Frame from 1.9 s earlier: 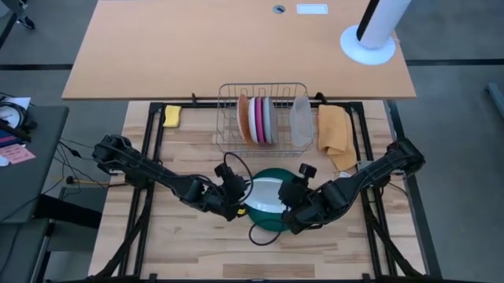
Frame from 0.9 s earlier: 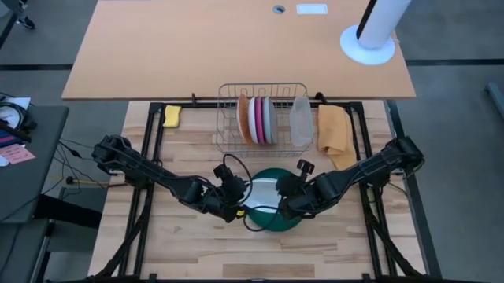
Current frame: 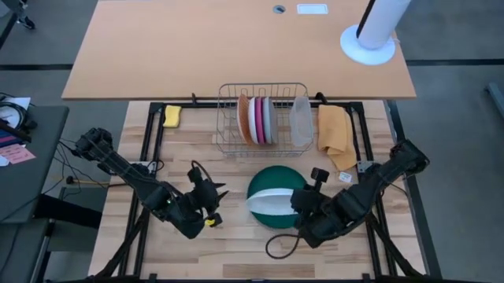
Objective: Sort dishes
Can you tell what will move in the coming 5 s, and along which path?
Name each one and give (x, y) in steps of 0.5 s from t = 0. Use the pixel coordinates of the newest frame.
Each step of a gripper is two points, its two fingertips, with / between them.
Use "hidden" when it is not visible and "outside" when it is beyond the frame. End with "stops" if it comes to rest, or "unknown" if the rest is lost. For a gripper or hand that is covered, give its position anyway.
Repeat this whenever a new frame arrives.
white plate: (278, 202) (280, 208) (281, 209) (291, 186) (302, 163) (312, 153) (330, 196) (376, 231) (391, 234) (348, 205) (318, 179)
left gripper: (226, 184)/(229, 191) (223, 175)/(228, 182) (224, 170)/(228, 177) (223, 165)/(227, 172) (222, 161)/(227, 167) (222, 158)/(227, 164) (222, 158)/(227, 164) (223, 156)/(227, 163) (223, 156)/(227, 162) (223, 155)/(227, 161) (223, 151)/(227, 158)
right gripper: (293, 196)/(292, 200) (298, 200)/(297, 205) (299, 201)/(298, 206) (313, 173)/(311, 179) (326, 144)/(323, 153) (337, 129)/(339, 138) (346, 164)/(345, 169) (379, 196)/(376, 200) (387, 199)/(385, 203) (356, 169)/(353, 168) (336, 149)/(332, 145)

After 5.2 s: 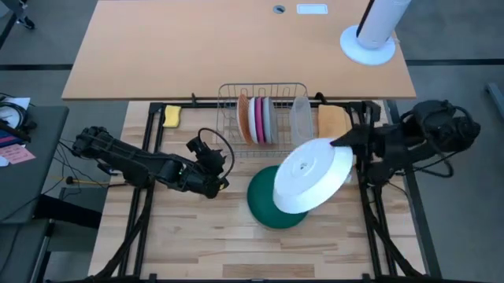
white plate: (313, 175) (281, 120) (263, 111) (245, 102) (244, 105) (247, 107) (245, 106) (244, 111) (243, 117) stops
left gripper: (223, 149)/(227, 156) (218, 144)/(222, 150) (207, 142)/(211, 147) (195, 140)/(201, 144) (190, 134)/(195, 138) (196, 128)/(201, 133) (198, 125)/(203, 130) stops
right gripper: (333, 148)/(330, 144) (299, 120)/(298, 116) (270, 117)/(270, 114) (240, 113)/(243, 111) (239, 115)/(243, 115) (243, 116)/(247, 116) (241, 114)/(245, 114) (241, 117)/(245, 117) (240, 121)/(244, 121) (238, 122)/(243, 122) (243, 122)/(246, 133)

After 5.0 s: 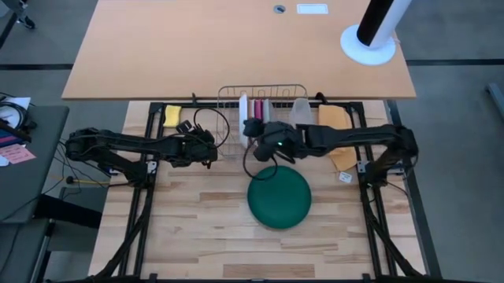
left gripper: (198, 124)/(203, 130) (199, 125)/(205, 130) (225, 141)/(229, 147) (240, 169)/(241, 176) (240, 193)/(240, 200) (239, 215)/(239, 223) (239, 231)/(239, 238) (240, 218)/(242, 224) (240, 208)/(244, 214) stops
right gripper: (243, 122)/(246, 133) (286, 136)/(284, 149) (314, 179)/(311, 191) (320, 193)/(314, 203) (318, 198)/(310, 207) (317, 200)/(309, 209) (315, 201)/(306, 210) (307, 198)/(298, 210) (301, 195)/(293, 208) (300, 192)/(294, 202) (298, 191)/(295, 196)

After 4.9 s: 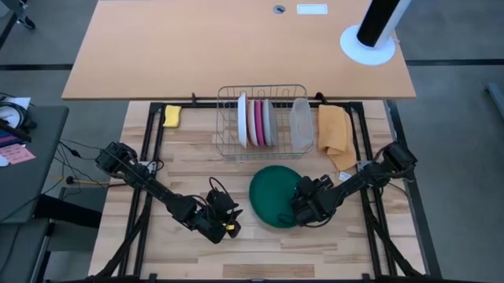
green plate: (280, 197) (276, 200) (273, 204) (279, 209) (287, 198) (289, 175) (288, 164) (280, 180) (278, 193) (298, 157) (289, 152)
left gripper: (239, 204)/(243, 210) (239, 204)/(243, 210) (239, 204)/(243, 209) (242, 205)/(246, 211) (239, 196)/(243, 203) (226, 174)/(232, 181) (217, 158)/(223, 164) (214, 151)/(220, 157) (210, 142)/(216, 149) (201, 134)/(207, 141) (215, 136)/(222, 145)
right gripper: (298, 191)/(295, 197) (296, 189)/(295, 193) (294, 193)/(292, 197) (297, 199)/(296, 203) (307, 189)/(306, 193) (317, 156)/(318, 161) (319, 138)/(320, 143) (300, 149)/(302, 154) (288, 154)/(291, 157) (317, 119)/(319, 123) (312, 120)/(314, 124)

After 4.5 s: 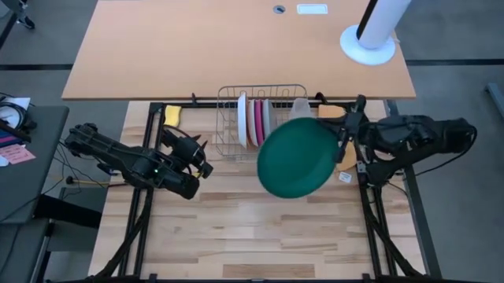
green plate: (298, 157) (289, 152) (279, 147) (271, 145) (265, 137) (251, 126) (246, 178) (242, 212) (243, 204) (244, 196) (240, 101)
left gripper: (201, 134)/(207, 141) (215, 136)/(222, 145) (228, 137)/(237, 150) (234, 138)/(243, 147) (232, 132)/(232, 139) (216, 114)/(214, 120) (218, 179)/(218, 178) (216, 217)/(217, 213) (213, 200)/(212, 199) (209, 182)/(208, 184) (197, 91)/(195, 97)
right gripper: (317, 119)/(319, 123) (312, 120)/(314, 124) (308, 121)/(309, 126) (303, 123)/(304, 128) (304, 124)/(303, 133) (324, 113)/(316, 120) stops

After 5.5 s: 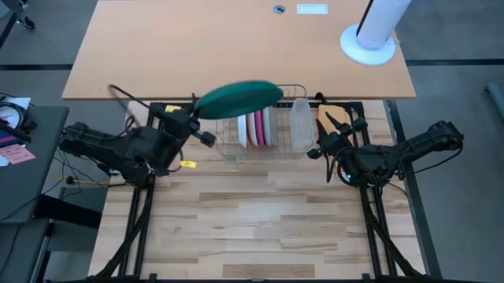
green plate: (239, 100) (245, 99) (246, 94) (253, 98) (260, 103) (260, 108) (262, 118) (264, 122) (266, 120) (247, 109) (245, 99)
left gripper: (202, 105)/(203, 108) (209, 100)/(211, 103) (211, 94)/(213, 97) (218, 95)/(219, 99) (225, 96)/(224, 102) (226, 100)/(225, 107) (228, 109)/(226, 116) (219, 117)/(220, 124) (205, 122)/(210, 129) (186, 123)/(193, 129) (198, 137)/(206, 145)
right gripper: (326, 112)/(317, 118) (326, 112)/(317, 118) (319, 116)/(310, 123) (310, 123)/(300, 133) (301, 130)/(289, 142) (299, 132)/(289, 146) (299, 118)/(296, 135) (296, 116)/(295, 128) (289, 119)/(287, 123) (254, 120)/(254, 119) (244, 112)/(247, 110)

